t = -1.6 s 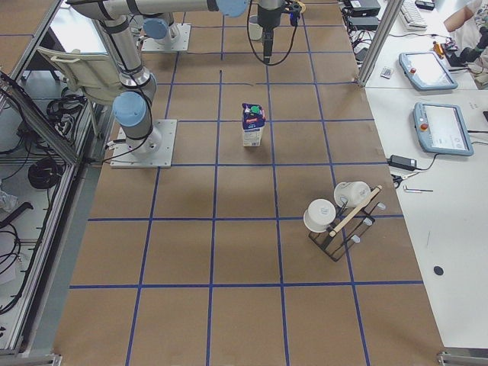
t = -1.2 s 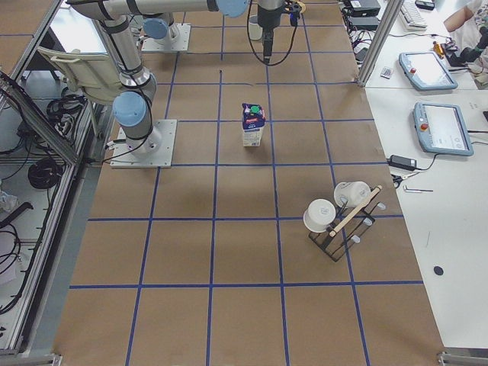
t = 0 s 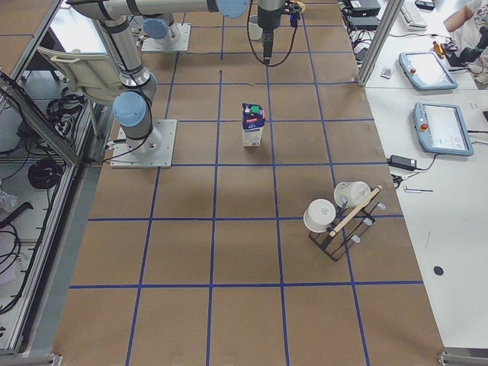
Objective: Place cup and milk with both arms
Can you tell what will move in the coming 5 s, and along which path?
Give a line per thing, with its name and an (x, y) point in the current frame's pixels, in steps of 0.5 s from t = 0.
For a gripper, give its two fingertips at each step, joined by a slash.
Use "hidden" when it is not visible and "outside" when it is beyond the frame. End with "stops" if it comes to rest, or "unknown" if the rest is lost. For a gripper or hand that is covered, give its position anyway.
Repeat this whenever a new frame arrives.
robot's left gripper: outside outside outside outside outside outside outside outside/(257, 3) (253, 6)/(261, 14) (253, 12)/(262, 20) (252, 14)/(261, 22)
robot's right gripper: (267, 49)/(266, 64) (267, 50)/(266, 65) (266, 50)/(266, 65) (265, 51)/(265, 66) (267, 54)/(266, 69) (266, 65)/(265, 81) (263, 76)/(262, 92) (258, 87)/(257, 103) (256, 96)/(257, 111) (253, 103)/(253, 119) (251, 106)/(251, 122)

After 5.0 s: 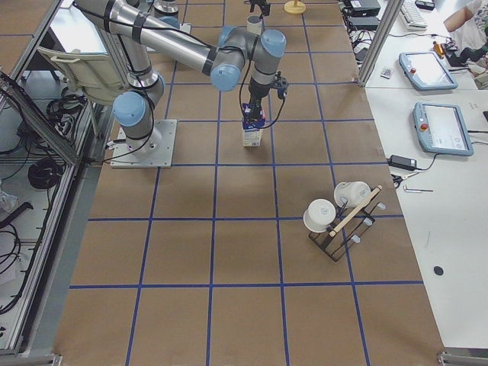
blue and white milk carton: (253, 125) (253, 125) (253, 125) (254, 126) (259, 122) (270, 115) (280, 108) (282, 107) (283, 107) (282, 102) (279, 90)
white cup: (255, 27) (255, 27) (255, 28) (255, 28) hidden hidden hidden hidden (259, 74) stops
robot's left gripper: (252, 14)/(261, 22) (252, 13)/(260, 21) (250, 13)/(258, 20) (249, 18)/(253, 22) (252, 20)/(253, 20) (262, 18)/(263, 18) (271, 30)/(271, 30) (262, 51)/(262, 51) (252, 66)/(253, 66) (248, 61)/(260, 64) (256, 28)/(270, 35)
robot's right gripper: (251, 106)/(251, 122) (254, 105)/(254, 120) (255, 107)/(256, 120) (255, 111)/(255, 118) (258, 110)/(258, 117) (265, 103)/(265, 110) (284, 91)/(285, 99) (287, 88)/(288, 95) (286, 90)/(287, 97) (285, 88)/(286, 94) (281, 73)/(282, 79)

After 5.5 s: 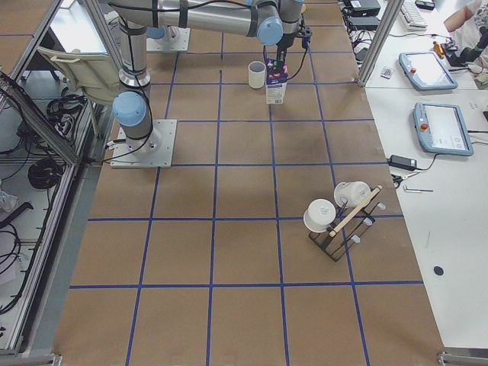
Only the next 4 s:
robot's left gripper: outside/(266, 6) outside stops
robot's right gripper: (278, 67)/(278, 73) (273, 67)/(272, 73) (267, 66)/(266, 72) (266, 65)/(265, 72) (270, 54)/(269, 68) (276, 55)/(275, 69) (277, 63)/(273, 77) (270, 58)/(266, 73) (265, 50)/(263, 65)

